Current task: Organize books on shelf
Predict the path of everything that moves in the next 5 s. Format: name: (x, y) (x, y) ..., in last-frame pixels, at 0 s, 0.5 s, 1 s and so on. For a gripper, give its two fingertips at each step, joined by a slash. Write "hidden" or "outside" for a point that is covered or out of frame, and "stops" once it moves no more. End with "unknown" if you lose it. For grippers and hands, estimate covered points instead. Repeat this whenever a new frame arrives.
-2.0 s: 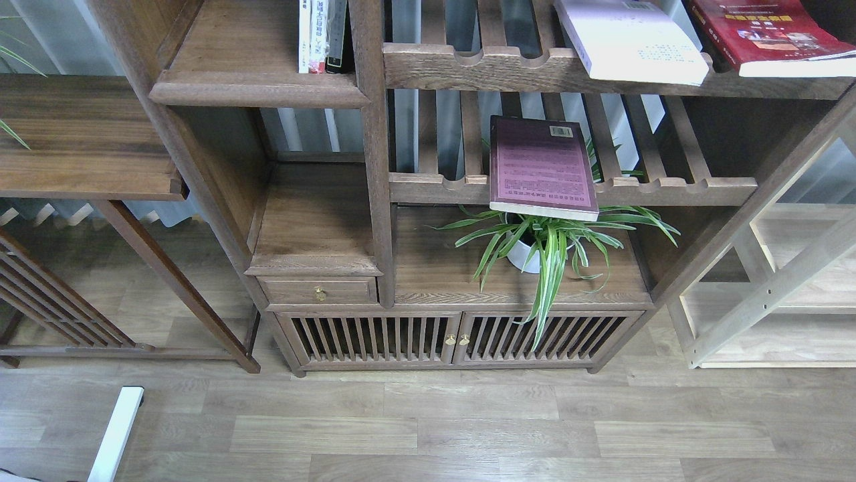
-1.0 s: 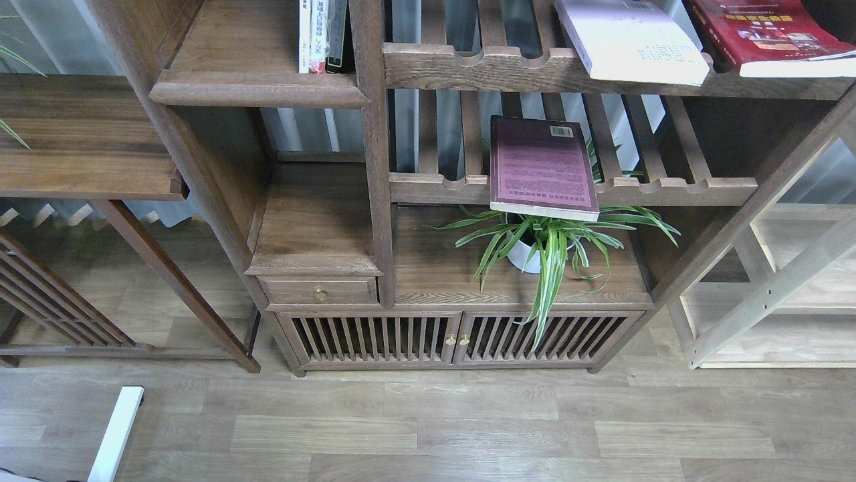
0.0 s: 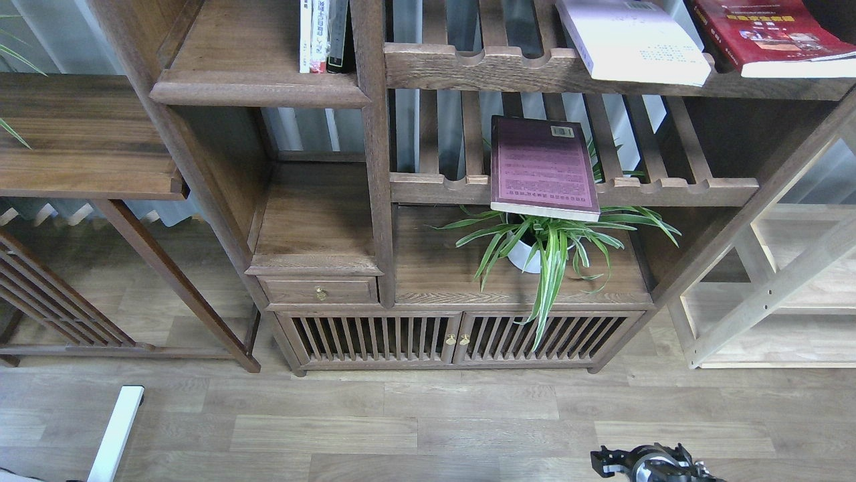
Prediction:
robot's left gripper: outside outside (182, 441)/outside (162, 392)/(157, 442) (121, 362)/(108, 409) (234, 348)/(227, 394) (235, 355)/(214, 391) (179, 321)/(157, 354) (178, 307)/(156, 340) (172, 296)/(149, 329) (171, 288)/(147, 321)
robot's right gripper: (648, 422)/(657, 471) (638, 371)/(654, 414) (702, 307)/(719, 347) (739, 297)/(768, 333) (759, 295)/(792, 329) (753, 294)/(786, 327) (758, 278)/(791, 312) (768, 262)/(806, 291) (817, 218)/outside (839, 186)/outside (850, 119)/outside

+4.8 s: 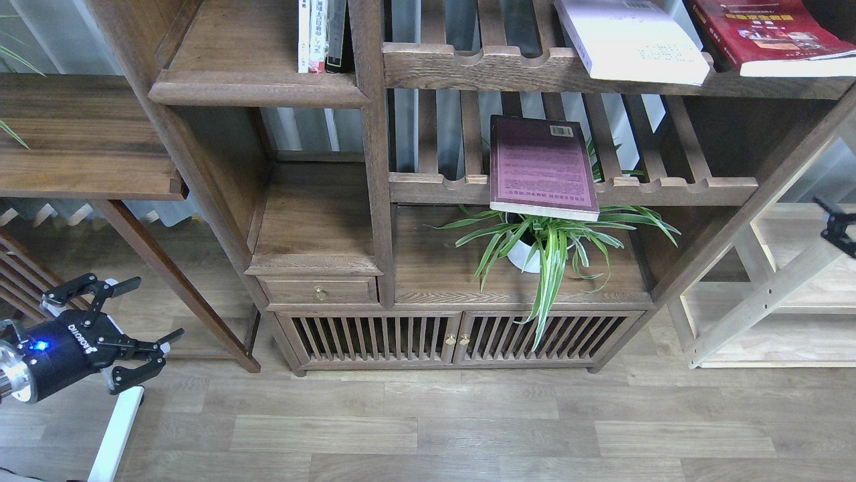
red book: (773, 27) (773, 27) (773, 27) (773, 27) (773, 27) (770, 20) (776, 19) (818, 11) (835, 8) (845, 4) (854, 29)
robot's left gripper: (170, 289)/(147, 322) (173, 278)/(150, 311) (177, 227)/(158, 262) (188, 222)/(169, 257) (188, 224)/(169, 259) (183, 225)/(164, 260) stops
robot's right gripper: (834, 142)/outside (837, 101)/outside (827, 80)/outside (812, 50)/outside (780, 41)/(830, 27) (789, 23)/(828, 12) (826, 18)/(828, 18) outside outside outside outside

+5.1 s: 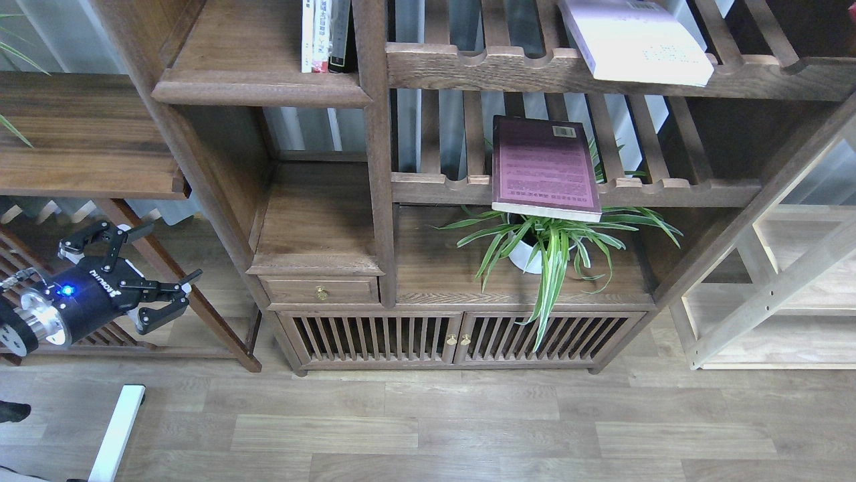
red book: (855, 37) (850, 124) (840, 233) (782, 293) (698, 316) (580, 319) (520, 327) (497, 334) (474, 335) (456, 320) (443, 320)
robot's left gripper: (184, 231)/(165, 266) (203, 234)/(185, 269) (227, 246)/(215, 285) (248, 259)/(241, 304) (335, 268)/(313, 304) (387, 295)/(358, 326) (411, 297)/(376, 323) (437, 320)/(400, 346) (421, 313)/(384, 338) (426, 311)/(390, 338) (436, 305)/(400, 333)
robot's right gripper: outside outside outside outside (748, 290)/(750, 290) (613, 285)/(614, 285) (556, 306)/(557, 306) (533, 311)/(534, 311) (522, 309)/(523, 309) (501, 292)/(502, 292) (473, 295)/(474, 295)

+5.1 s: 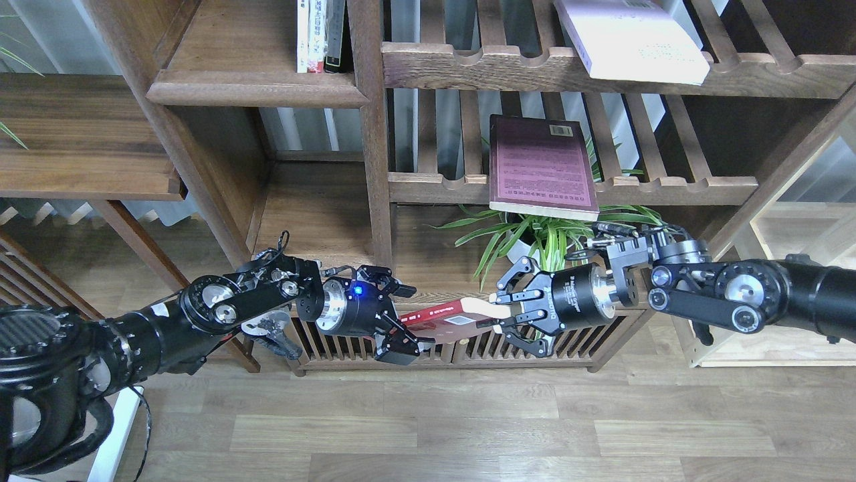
red book: (441, 320) (437, 317) (441, 316) (444, 314) (444, 311) (444, 312) (448, 311) (464, 302) (469, 284) (395, 243) (293, 150)
robot's left gripper: (438, 304)/(403, 333) (449, 300)/(419, 324) (442, 301)/(413, 323) (443, 295)/(409, 320) (436, 294)/(415, 309) (431, 315)/(431, 315) (437, 313)/(437, 313) (437, 316)/(437, 316) (453, 302)/(453, 302) (378, 261)/(378, 261) (296, 177)/(296, 177)
robot's right gripper: (469, 294)/(470, 294) (459, 294)/(461, 294) (459, 291)/(460, 291) (458, 290)/(459, 290) (456, 288)/(457, 288) (457, 289)/(458, 289) (447, 279)/(479, 283) (556, 235)/(588, 253) (717, 255)/(750, 285) (817, 281)/(854, 319) (829, 305)/outside

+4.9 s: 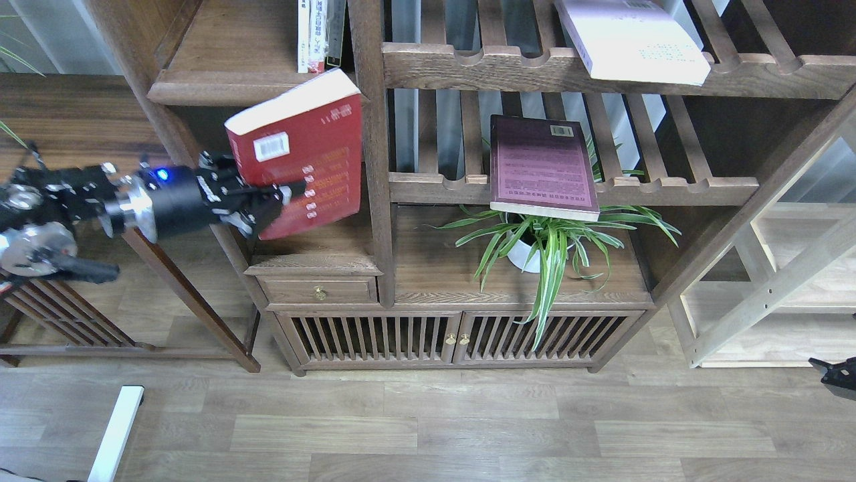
red book: (300, 155) (234, 103) (179, 47) (198, 14) (217, 4) (215, 0) (221, 2) (240, 7) (259, 12) (276, 15) (288, 16)
robot's left gripper: (302, 185)/(302, 185) (249, 134)/(249, 134) (187, 62)/(187, 62) outside outside outside outside outside outside outside (284, 0)/(284, 2)
robot's right gripper: (831, 305)/outside (822, 309)/outside (812, 316)/(855, 350) (810, 314)/(854, 348) (817, 315)/outside (817, 315)/outside (821, 316)/outside stops

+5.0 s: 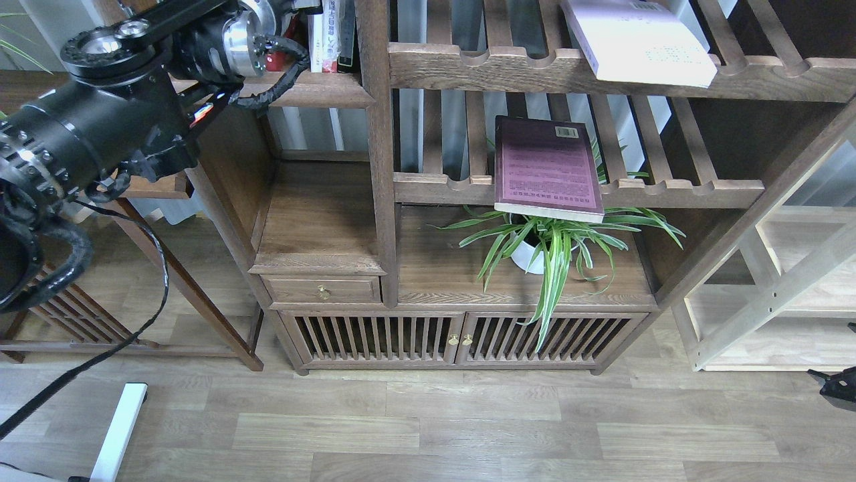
red book: (288, 16) (290, 16) (294, 16) (296, 16) (294, 16) (284, 11) (273, 16) (268, 16) (276, 12) (285, 13) (290, 19)
thin white book: (317, 29) (327, 29) (335, 29) (332, 29) (323, 29) (315, 29) stops
white book with printed spine: (330, 29) (341, 29) (348, 29) (346, 29) (337, 29) stops
robot's left gripper: (284, 0)/(284, 2) outside/(291, 31) outside/(293, 39) outside/(299, 41) (288, 17)/(288, 17) (279, 8)/(279, 8) (253, 22)/(253, 22) (252, 26)/(252, 26) (266, 2)/(266, 2) (283, 19)/(283, 19) outside/(282, 55)
robot's right gripper: (825, 316)/outside (825, 316)/outside (824, 316)/outside (825, 316)/outside (829, 321)/outside (829, 322)/outside (831, 327)/outside (831, 327)/outside (833, 327)/outside (845, 329)/outside (846, 328)/outside

